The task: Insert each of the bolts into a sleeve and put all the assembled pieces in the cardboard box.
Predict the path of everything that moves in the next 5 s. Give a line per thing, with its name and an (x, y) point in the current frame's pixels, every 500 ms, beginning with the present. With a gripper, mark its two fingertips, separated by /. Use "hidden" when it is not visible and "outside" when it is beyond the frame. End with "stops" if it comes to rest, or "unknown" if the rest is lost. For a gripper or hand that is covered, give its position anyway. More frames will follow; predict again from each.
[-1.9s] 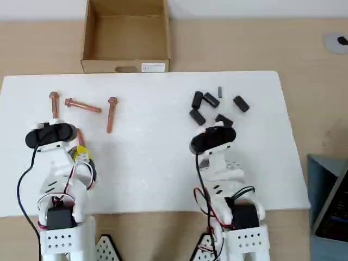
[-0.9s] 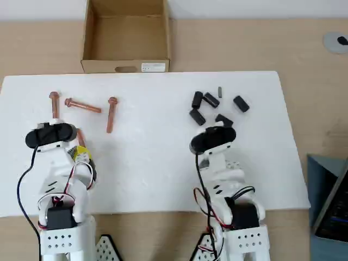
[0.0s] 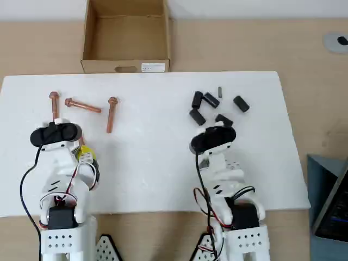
left gripper: (78, 145)/(83, 145) (78, 145)/(83, 145) (75, 143)/(80, 143) (72, 141)/(77, 140) (71, 136)/(78, 136) (71, 131)/(79, 131) (69, 130)/(78, 130) stops
right gripper: (206, 149)/(212, 147) (206, 149)/(212, 147) (221, 134)/(228, 132) (236, 119)/(244, 116) (239, 112)/(250, 107) (238, 107)/(253, 99) (237, 106)/(252, 99) (237, 107)/(249, 100) (239, 105)/(249, 99) (245, 101)/(256, 95) (251, 96)/(262, 91)

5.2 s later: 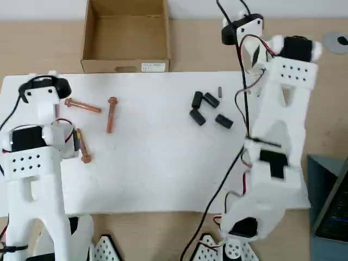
black sleeve: hidden hidden (256, 147) (264, 148) (264, 148) (264, 148) (264, 148) (264, 148) hidden hidden hidden
copper bolt: (111, 115) (111, 115) (111, 115) (111, 115) (111, 115) (111, 114) (111, 114) (114, 105) (115, 107) (113, 120) (110, 136)
left gripper: (66, 132)/(75, 132) (75, 127)/(84, 127) (71, 116)/(82, 117) (95, 107)/(107, 107) (100, 103)/(116, 101) (100, 106)/(112, 104) (106, 106)/(114, 105) (111, 96)/(117, 96) (112, 95)/(118, 95) (110, 107)/(118, 106) (102, 123)/(110, 120)
right gripper: (253, 95)/(264, 89) (254, 119)/(265, 114) (250, 150)/(262, 145) (258, 151)/(270, 146) (258, 151)/(270, 146) (258, 151)/(270, 146) (258, 151)/(270, 146) (258, 151)/(270, 146) (259, 149)/(271, 145) (260, 145)/(273, 143) (226, 142)/(239, 138)

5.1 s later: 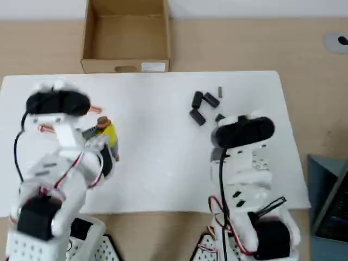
copper bolt: (110, 139) (108, 141) (125, 148) (138, 152) (140, 152) (139, 149) (139, 147) (143, 150) (153, 164) (166, 181) (167, 182)
left gripper: (100, 126)/(108, 123) (94, 131)/(104, 128) (109, 138)/(121, 134) (123, 141)/(135, 137) (125, 140)/(137, 136) (124, 136)/(135, 132) (123, 134)/(135, 130) (128, 137)/(140, 133) (136, 149)/(149, 148) (144, 162)/(160, 166) (119, 144)/(139, 147)
right gripper: (219, 141)/(231, 137) (185, 161)/(197, 154) (164, 174)/(174, 166) (158, 177)/(168, 169) stops

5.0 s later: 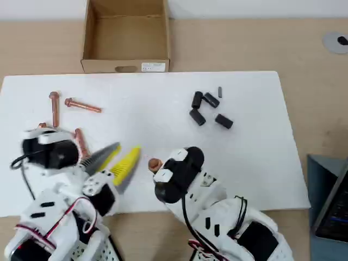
copper bolt: (167, 182) (185, 164) hidden hidden hidden hidden hidden hidden hidden hidden hidden
left gripper: (119, 144)/(139, 147) (75, 141)/(80, 141) (73, 151)/(79, 152) (71, 158)/(78, 158) stops
right gripper: (158, 177)/(167, 169) (176, 160)/(186, 153) (165, 112)/(176, 105) (155, 77)/(165, 70) (144, 62)/(153, 56) (141, 60)/(149, 54) (140, 62)/(147, 55) (139, 59)/(153, 49) (141, 57)/(157, 46) (154, 61)/(170, 50) (171, 67)/(187, 57)

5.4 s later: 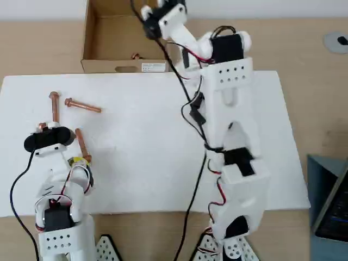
black sleeve: (197, 117) (197, 117) (197, 117) (197, 115) (196, 106) hidden hidden hidden hidden (262, 142) (262, 143)
left gripper: (71, 158)/(78, 158) (71, 158)/(78, 158) (71, 158)/(78, 158) (71, 157)/(78, 157) (71, 157)/(78, 157) (70, 156)/(76, 156) (67, 154)/(73, 153) (64, 152)/(71, 151) (61, 130)/(70, 127) (57, 109)/(69, 103) (60, 106)/(71, 100)
right gripper: (185, 71)/(200, 63) (194, 108)/(209, 100) (192, 116)/(205, 109) (192, 117)/(202, 111) (191, 109)/(201, 103) (205, 111)/(215, 106) (230, 121)/(241, 116) (254, 130)/(266, 127) (255, 137)/(267, 133) (255, 143)/(268, 140) (255, 145)/(268, 142)

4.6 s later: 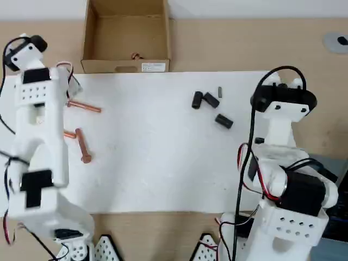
black sleeve: (262, 142) (262, 144) (262, 145) (262, 145) (262, 145) (262, 145) (261, 145) (261, 146) hidden hidden (166, 163)
copper bolt: (83, 105) (83, 105) (83, 105) (82, 105) (80, 105) (86, 110) (96, 119) (106, 128) (106, 134) (115, 139) (139, 143)
left gripper: (57, 104)/(69, 98) (61, 106)/(72, 101) (66, 108)/(75, 104) (69, 107)/(75, 102) (71, 106)/(76, 101) (78, 108)/(84, 104) (88, 111)/(95, 108) (98, 115)/(106, 113) (97, 125)/(107, 122) (105, 132)/(115, 129) (129, 134)/(140, 132)
right gripper: (255, 145)/(268, 141) (255, 145)/(268, 142) (256, 146)/(269, 144) (256, 146)/(269, 144) (256, 146)/(269, 144) (255, 146)/(269, 144) (255, 146)/(268, 144) (254, 146)/(268, 145) (222, 148)/(235, 144) (190, 153)/(202, 147) (170, 164)/(181, 157)

